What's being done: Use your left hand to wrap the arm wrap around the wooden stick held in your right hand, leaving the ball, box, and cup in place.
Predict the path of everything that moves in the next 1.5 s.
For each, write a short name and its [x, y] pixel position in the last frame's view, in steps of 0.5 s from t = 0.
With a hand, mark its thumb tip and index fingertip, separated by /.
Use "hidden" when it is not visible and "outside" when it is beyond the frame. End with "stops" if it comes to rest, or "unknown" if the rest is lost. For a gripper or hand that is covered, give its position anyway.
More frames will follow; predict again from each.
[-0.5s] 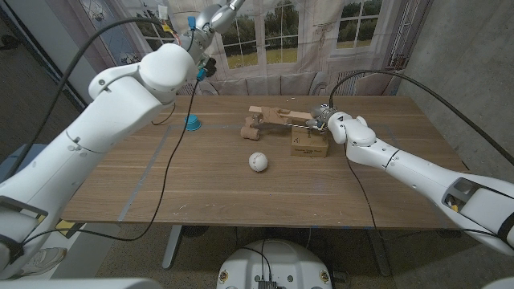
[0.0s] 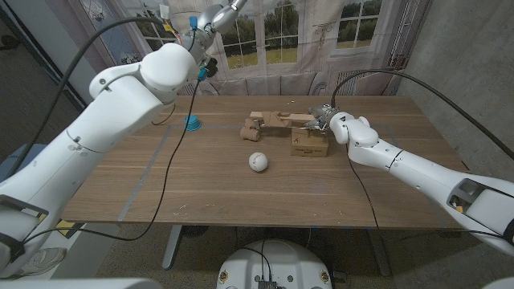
right robot hand: [304, 124]/[308, 112] [304, 127]/[311, 112] [307, 116]/[305, 108] [310, 104]/[300, 104]

